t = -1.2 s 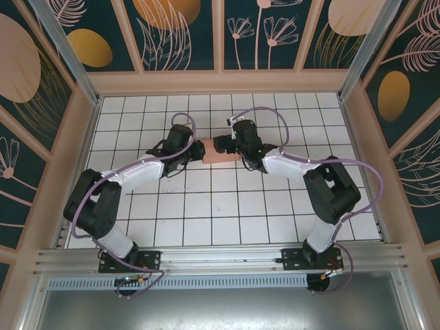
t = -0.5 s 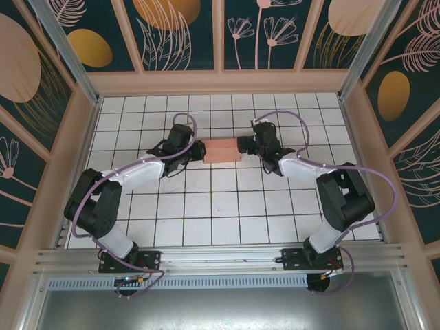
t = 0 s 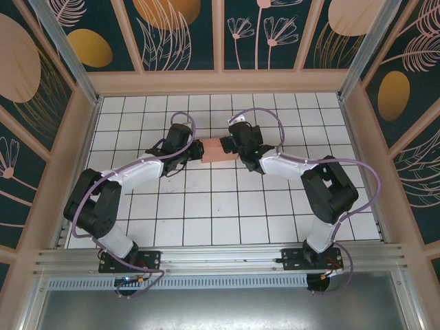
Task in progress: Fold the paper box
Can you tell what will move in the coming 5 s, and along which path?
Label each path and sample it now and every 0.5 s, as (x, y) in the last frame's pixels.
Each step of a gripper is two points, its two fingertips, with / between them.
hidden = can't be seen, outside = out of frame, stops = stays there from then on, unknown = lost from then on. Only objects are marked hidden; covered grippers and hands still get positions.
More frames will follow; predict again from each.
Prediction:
pink paper box: (219, 150) (219, 150) (221, 151) (223, 152) (223, 153) (224, 152) (229, 151) hidden (221, 169) stops
robot's left gripper: (199, 149)/(201, 149) (199, 148)/(200, 148) (195, 152)/(206, 151) (177, 144)/(200, 142) (161, 158)/(183, 153) (164, 161)/(185, 156) (162, 162)/(183, 157) (162, 164)/(183, 159) (163, 162)/(184, 157) (136, 150)/(161, 149) (119, 154)/(144, 151)
robot's right gripper: (228, 139)/(250, 131) (219, 142)/(241, 131) (234, 146)/(255, 136) (224, 151)/(238, 134) (213, 150)/(219, 133) (215, 151)/(217, 144) (218, 152)/(221, 144) (215, 156)/(217, 147) (211, 172)/(220, 149) (261, 143)/(283, 135) (291, 151)/(314, 151)

